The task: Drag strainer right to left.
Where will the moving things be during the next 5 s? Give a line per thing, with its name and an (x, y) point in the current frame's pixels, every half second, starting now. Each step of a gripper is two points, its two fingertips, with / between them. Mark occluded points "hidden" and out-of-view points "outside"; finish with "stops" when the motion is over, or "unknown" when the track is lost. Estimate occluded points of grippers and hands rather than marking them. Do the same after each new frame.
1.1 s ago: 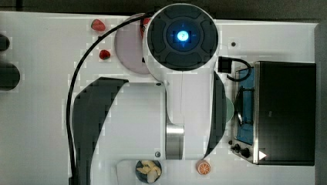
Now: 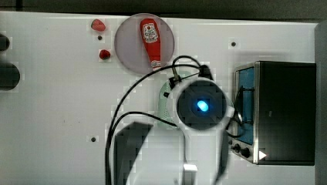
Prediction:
green oval strainer: (180, 107) (180, 107) (180, 107) (175, 107) (162, 106) (142, 105) (119, 107) (101, 107) (87, 103) (75, 103) hidden
gripper: (184, 120)/(175, 91) (169, 135)/(165, 113) (166, 126)/(164, 105) (160, 125)/(158, 105) (147, 125)/(145, 105) (126, 118)/(125, 98) (102, 123)/(99, 103) (85, 124)/(85, 104) (70, 114)/(70, 92) (59, 118)/(61, 97) (59, 125)/(58, 105)

